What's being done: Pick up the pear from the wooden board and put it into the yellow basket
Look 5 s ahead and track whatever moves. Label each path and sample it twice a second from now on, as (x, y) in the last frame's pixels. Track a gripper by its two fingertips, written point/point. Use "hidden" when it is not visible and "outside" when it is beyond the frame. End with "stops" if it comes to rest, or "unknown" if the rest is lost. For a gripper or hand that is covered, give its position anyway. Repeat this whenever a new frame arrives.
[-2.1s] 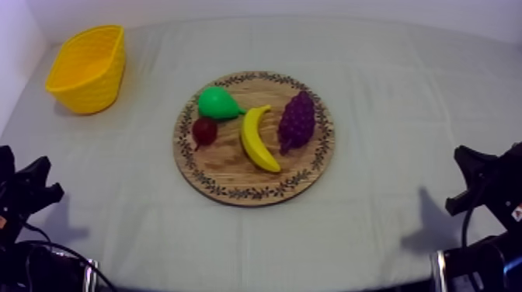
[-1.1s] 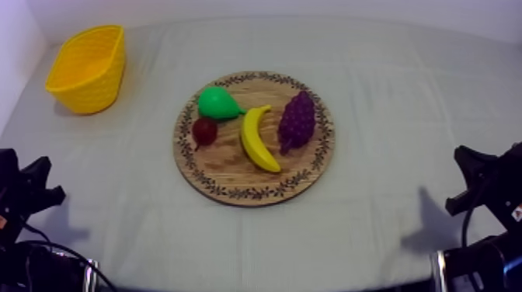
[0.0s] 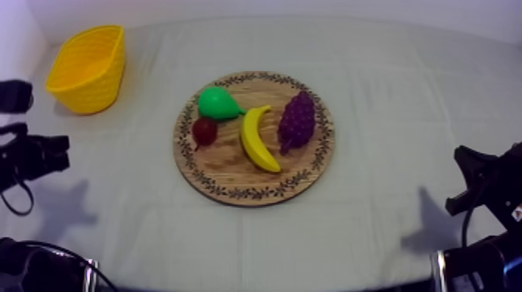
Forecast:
robot's left gripper: (66, 145)/(66, 145) (90, 106)/(90, 106) (139, 83)/(139, 83) (172, 60)/(172, 60) (184, 61)/(184, 61) (184, 55)/(191, 76) (179, 53)/(195, 92) (192, 69)/(207, 106) (205, 84)/(219, 119) (208, 93)/(223, 127) (210, 98)/(224, 124)

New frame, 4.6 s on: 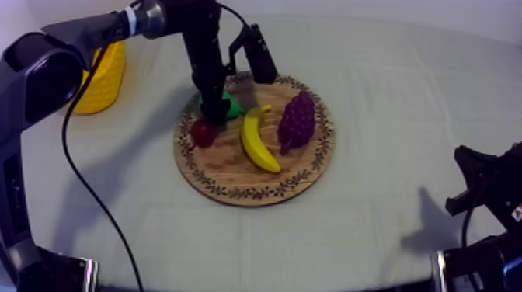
green pear: (219, 104) (222, 105) (223, 101) (215, 76) (193, 39) (134, 34) (76, 30) (46, 30) (61, 39) (79, 55) (89, 72)
robot's left gripper: (208, 93)/(224, 126) (212, 100)/(225, 125) (213, 102)/(225, 126) (204, 75)/(218, 101) (184, 38)/(201, 66) (131, 20)/(154, 39) (61, 28)/(88, 32) (29, 39)/(55, 32) (50, 51)/(76, 45) (71, 69)/(95, 65) (76, 81)/(109, 74)

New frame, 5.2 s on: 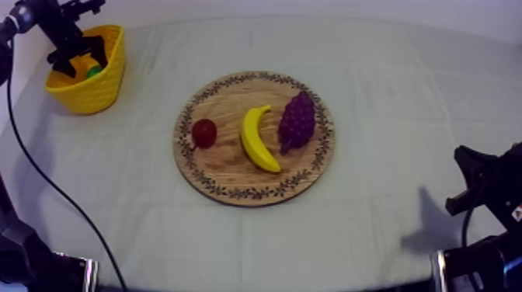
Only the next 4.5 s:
robot's left gripper: (73, 79)/(107, 72) (63, 68)/(99, 60) (45, 44)/(84, 35) (33, 37)/(69, 27) (33, 47)/(50, 44) (35, 77)/(46, 78) (35, 113)/(39, 114) (40, 146)/(40, 146) (44, 162)/(44, 162) (40, 164)/(40, 164)

